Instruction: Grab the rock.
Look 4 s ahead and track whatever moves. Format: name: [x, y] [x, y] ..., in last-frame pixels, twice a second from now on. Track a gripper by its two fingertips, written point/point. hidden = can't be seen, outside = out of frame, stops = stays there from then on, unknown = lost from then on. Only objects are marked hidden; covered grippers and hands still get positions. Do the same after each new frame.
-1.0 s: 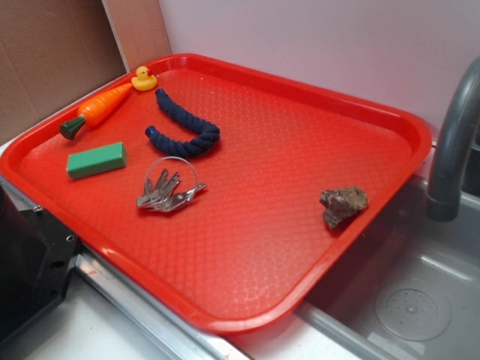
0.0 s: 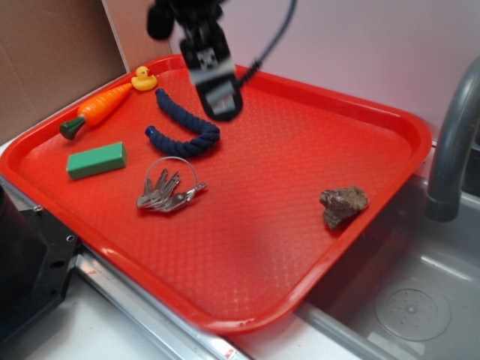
brown rock: [343, 205] [343, 205] [343, 205] [345, 205] [348, 205] [350, 204] [350, 205] [228, 134] hidden
black robot gripper: [223, 115]/[212, 52] [252, 202]/[279, 146] [268, 241]/[313, 185] [282, 239]/[327, 186] [307, 237]/[352, 189] [326, 236]/[371, 193] [327, 238]/[367, 196] [211, 158]/[246, 121] [104, 51]/[120, 4]

